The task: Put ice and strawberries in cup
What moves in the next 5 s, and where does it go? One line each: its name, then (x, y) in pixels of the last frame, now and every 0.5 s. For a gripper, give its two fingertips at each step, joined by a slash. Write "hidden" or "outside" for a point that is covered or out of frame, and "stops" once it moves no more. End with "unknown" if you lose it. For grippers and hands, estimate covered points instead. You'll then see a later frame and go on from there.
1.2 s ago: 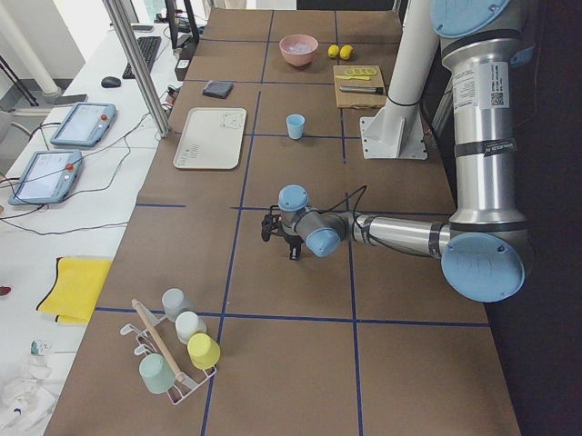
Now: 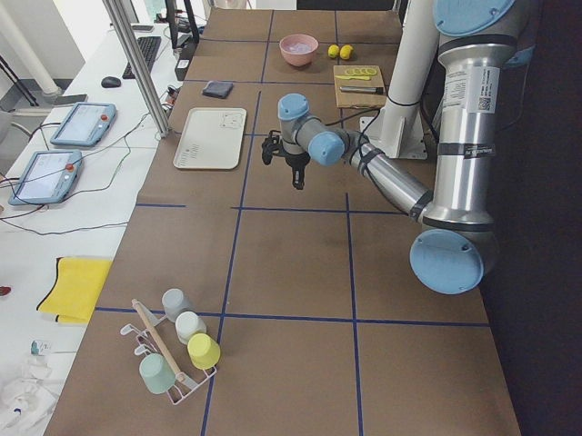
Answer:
black robot gripper: (298, 189)/(298, 187) (293, 149)/(293, 148) (298, 135)/(298, 133) (296, 126)/(296, 124) (292, 117)/(292, 115) (293, 118)/(293, 116) (295, 121)/(295, 119) (282, 138)/(283, 135) (270, 167)/(271, 162) (260, 223)/(262, 218) (250, 279)/(252, 273)

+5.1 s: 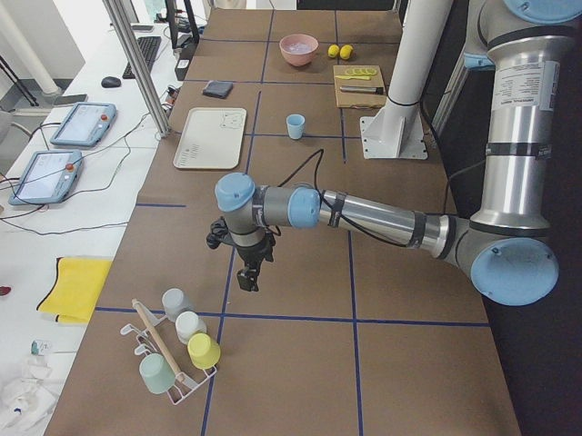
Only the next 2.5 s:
black robot gripper: (248, 291)/(250, 284) (255, 307)/(256, 300) (261, 322)/(263, 315) (268, 338)/(269, 331) stops

